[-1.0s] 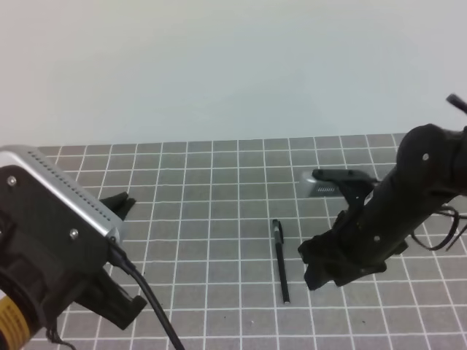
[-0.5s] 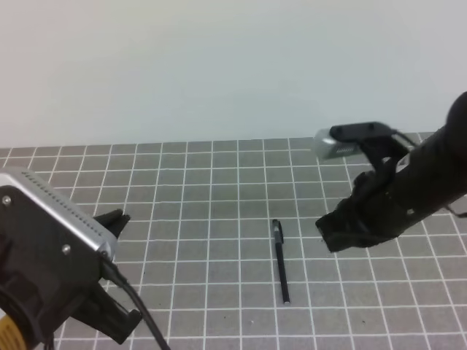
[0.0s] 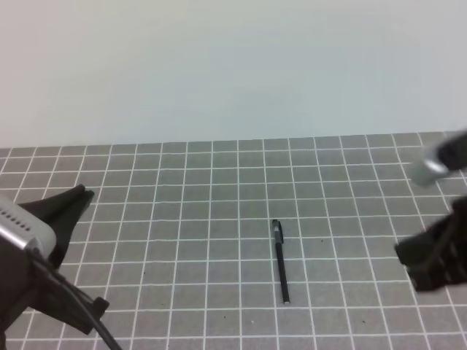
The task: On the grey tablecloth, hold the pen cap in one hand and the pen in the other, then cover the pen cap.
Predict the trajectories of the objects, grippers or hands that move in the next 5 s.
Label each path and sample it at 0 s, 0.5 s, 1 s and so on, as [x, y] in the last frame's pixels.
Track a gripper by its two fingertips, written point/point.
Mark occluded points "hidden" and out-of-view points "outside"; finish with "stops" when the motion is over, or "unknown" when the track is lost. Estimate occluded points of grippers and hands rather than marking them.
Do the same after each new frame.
left gripper: [83, 187]/[93, 193] [70, 180]/[81, 187] [48, 170]/[58, 176] outside outside outside outside outside outside outside outside

